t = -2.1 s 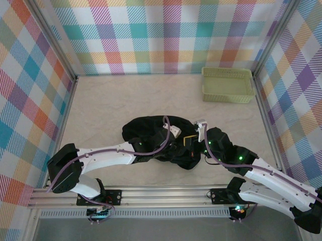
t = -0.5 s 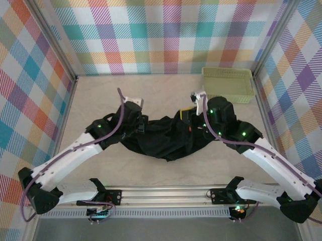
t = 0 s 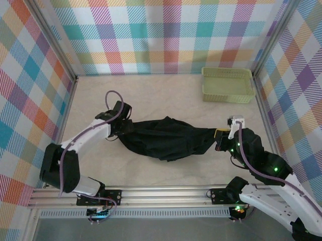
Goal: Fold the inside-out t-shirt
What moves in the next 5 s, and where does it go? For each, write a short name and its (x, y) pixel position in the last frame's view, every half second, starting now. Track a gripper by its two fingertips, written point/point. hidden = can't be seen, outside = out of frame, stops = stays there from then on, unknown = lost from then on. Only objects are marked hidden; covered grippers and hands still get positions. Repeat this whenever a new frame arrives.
black t-shirt: (166, 138) (170, 136) (168, 90) (165, 107) (164, 109) (167, 121) (161, 135) (155, 138) (155, 138) stops
robot's left gripper: (114, 131)/(128, 128) (125, 131)/(125, 131) (84, 46)/(84, 45) (101, 76)/(102, 76) (93, 85)/(94, 85) (71, 88)/(71, 88) (108, 82)/(109, 82) (99, 106)/(116, 100) (101, 141)/(115, 135) (103, 145)/(117, 138) (105, 145)/(116, 139)
robot's right gripper: (216, 130)/(217, 130) (217, 127)/(217, 127) (248, 51)/(248, 51) (227, 58)/(228, 58) (237, 66)/(238, 66) (266, 77)/(267, 77) (205, 63)/(206, 63) (189, 83)/(203, 83) (184, 135)/(194, 136) (178, 142)/(184, 143) (180, 138)/(180, 138)

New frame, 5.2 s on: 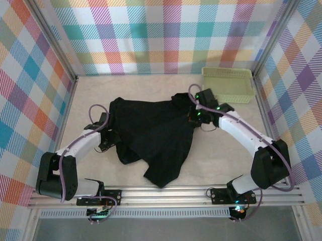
black t-shirt: (155, 134) (157, 131) (157, 131) (158, 131) (158, 130) (160, 130) (163, 129) (160, 125) (157, 121) (155, 118) (155, 118)
robot's left gripper: (107, 146)/(117, 141) (115, 150)/(123, 147) (119, 149)/(120, 149) (116, 139)/(116, 139) (114, 140)/(114, 140) (107, 141)/(107, 140) (96, 139)/(96, 139) (85, 113)/(85, 113) (98, 121)/(98, 120) stops
robot's right gripper: (191, 117)/(191, 117) (198, 116)/(199, 116) (190, 121)/(201, 122) (189, 154)/(198, 155) (189, 143)/(192, 143) (205, 146)/(206, 146) (218, 141)/(218, 141) (219, 109)/(220, 109) (206, 103)/(215, 106) (198, 137)/(205, 139) (193, 139)/(198, 141)

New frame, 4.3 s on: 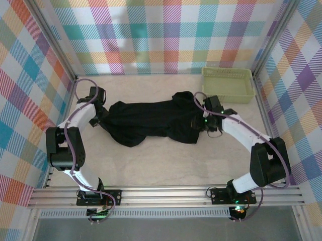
black t-shirt: (155, 118) (155, 118) (155, 118) (155, 118) (163, 123) (170, 128) (175, 131) stops
robot's left gripper: (97, 120)/(98, 119) (97, 120)/(97, 119) (98, 121)/(99, 121) (98, 120)/(98, 120) (93, 97)/(93, 97) (111, 103)/(111, 103) (106, 120)/(111, 116) (109, 120)/(117, 116) (114, 116)/(121, 113) (116, 118)/(122, 116) (119, 118)/(119, 117)
robot's right gripper: (195, 124)/(203, 126) (193, 139)/(199, 141) (195, 140)/(197, 141) (196, 140)/(196, 140) (240, 86)/(241, 86) (239, 100)/(239, 100) (228, 103)/(229, 103) (226, 103)/(226, 103) stops

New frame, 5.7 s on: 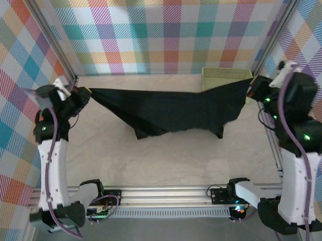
black t-shirt: (176, 107) (172, 108) (168, 109) (168, 83) (168, 72) (164, 112) (164, 119) (166, 125) stops
robot's left gripper: (90, 90)/(90, 90) (81, 83)/(82, 83) (93, 81)/(93, 80) (66, 28)/(67, 28) (83, 70)/(83, 70) (106, 136)/(106, 135) (98, 148)/(98, 147) (93, 155)/(97, 145) (115, 131)/(125, 122) (124, 145)/(135, 139) (122, 146)/(133, 139)
robot's right gripper: (258, 78)/(258, 78) (280, 69)/(281, 69) (240, 49)/(240, 49) (244, 14)/(245, 14) (230, 54)/(230, 54) (217, 134)/(217, 134) (229, 152)/(229, 152) (234, 150)/(239, 157) (209, 123)/(219, 130) (186, 154)/(197, 155) (186, 164)/(198, 165)

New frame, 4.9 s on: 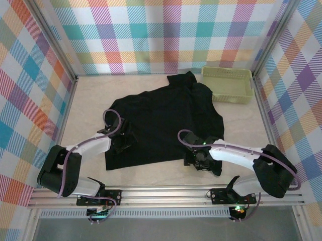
black t-shirt: (166, 126) (164, 126) (164, 127) (163, 128) (162, 128) (162, 129) (158, 131) (151, 133) (149, 135) stops
robot's left gripper: (123, 147)/(134, 140) (117, 146)/(127, 139) (114, 146)/(126, 140) (109, 145)/(121, 138) (114, 145)/(126, 139) (110, 137)/(122, 129) (122, 121)/(132, 114) (107, 124)/(116, 115) (112, 129)/(123, 120) (102, 98)/(113, 91) (102, 107)/(112, 102)
robot's right gripper: (188, 163)/(200, 164) (179, 168)/(188, 168) (180, 170)/(187, 169) (175, 163)/(182, 162) (195, 158)/(204, 159) (195, 153)/(205, 154) (187, 120)/(197, 121) (177, 134)/(187, 135) (186, 141)/(196, 143) (178, 112)/(188, 112) (176, 92)/(187, 92)

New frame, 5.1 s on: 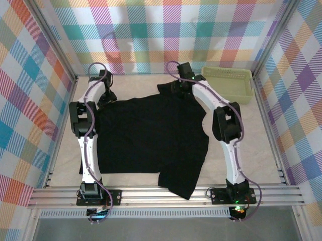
black t-shirt: (150, 137) (150, 137) (151, 143) (152, 150) (152, 153) (152, 153) (152, 153) (153, 153) stops
robot's left gripper: (102, 107)/(111, 102) (103, 109)/(108, 106) (104, 108)/(104, 108) (96, 115)/(97, 114) (94, 150)/(101, 142) (93, 145)/(100, 137) (94, 147)/(102, 139) (92, 147)/(100, 138) (107, 145)/(118, 141) (110, 149)/(120, 149) (111, 148)/(115, 148)
robot's right gripper: (176, 88)/(186, 88) (178, 91)/(185, 90) (181, 89)/(181, 89) (188, 97)/(188, 97) (192, 149)/(201, 148) (193, 128)/(202, 129) (197, 139)/(204, 140) (205, 129)/(206, 129) (211, 124)/(212, 124) stops

